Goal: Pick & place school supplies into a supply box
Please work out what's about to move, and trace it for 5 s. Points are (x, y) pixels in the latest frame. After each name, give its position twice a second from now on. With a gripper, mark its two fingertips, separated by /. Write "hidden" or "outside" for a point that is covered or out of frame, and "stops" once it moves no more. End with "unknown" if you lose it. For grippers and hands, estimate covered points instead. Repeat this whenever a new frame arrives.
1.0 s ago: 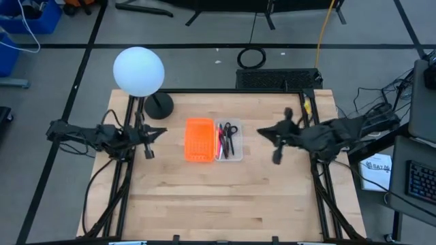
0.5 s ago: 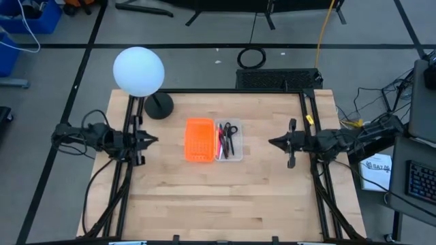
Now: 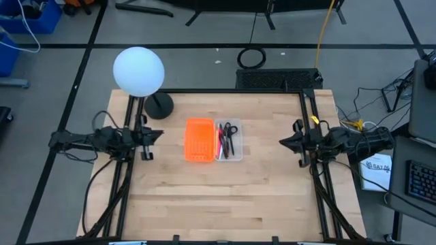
robot's left gripper: (161, 131)/(161, 131) (172, 136)/(172, 136) (174, 143)/(174, 143) (174, 144)/(174, 144) (176, 149)/(176, 150) (177, 143)/(177, 143) (173, 143)/(173, 143) stops
robot's right gripper: (281, 140)/(281, 140) (276, 142)/(276, 142) stops

